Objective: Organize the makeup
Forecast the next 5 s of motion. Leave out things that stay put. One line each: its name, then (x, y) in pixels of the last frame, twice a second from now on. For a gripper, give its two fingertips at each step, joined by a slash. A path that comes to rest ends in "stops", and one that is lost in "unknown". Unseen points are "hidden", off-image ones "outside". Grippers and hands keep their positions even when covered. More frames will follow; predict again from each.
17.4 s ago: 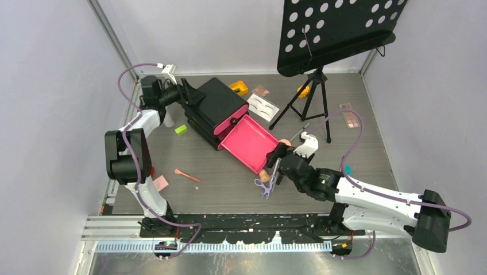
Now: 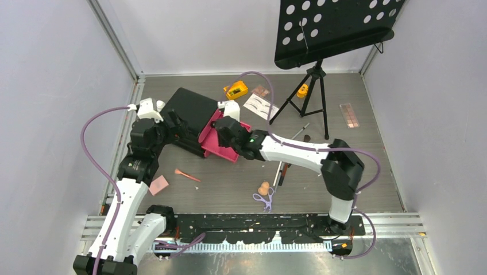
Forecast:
purple scissor-handled eyelash curler: (265, 200) (265, 200) (265, 200) (265, 200) (265, 200) (265, 200) (263, 200) (259, 195) (250, 168) (235, 139) (234, 136)
peach makeup sponge: (264, 188) (264, 188) (264, 188) (264, 188) (264, 188) (264, 188) hidden hidden (249, 184) stops
robot's left gripper: (163, 128)/(185, 122) (167, 126)/(189, 121) (173, 133)/(193, 130) stops
robot's right gripper: (220, 135)/(228, 133) (271, 138)/(283, 138) (277, 160)/(286, 161) (264, 173)/(275, 174) (259, 186)/(271, 185) (260, 197)/(276, 196) (263, 203)/(269, 202) (261, 201)/(268, 201) (249, 162)/(256, 161) (236, 140)/(241, 136) (230, 137)/(241, 123)

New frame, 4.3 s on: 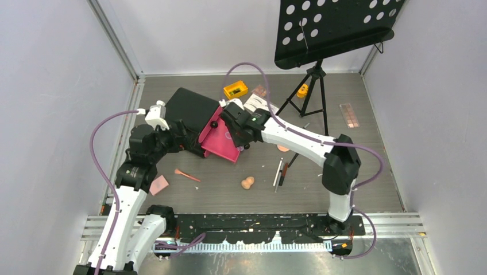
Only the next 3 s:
small orange makeup brush: (186, 175) (186, 175) (186, 175) (186, 175) (187, 175) (188, 172) (199, 179)
robot's left gripper: (176, 135)/(196, 133) (174, 135)/(194, 133) (170, 137)/(191, 133) (155, 135)/(178, 127) (135, 128)/(163, 123) (134, 141)/(162, 138) (131, 141)/(160, 138)
robot's right gripper: (238, 142)/(244, 139) (232, 140)/(241, 127) (238, 139)/(253, 130) (225, 186)/(236, 171) (194, 187)/(201, 170) (186, 175)/(192, 161) (188, 173)/(189, 172)

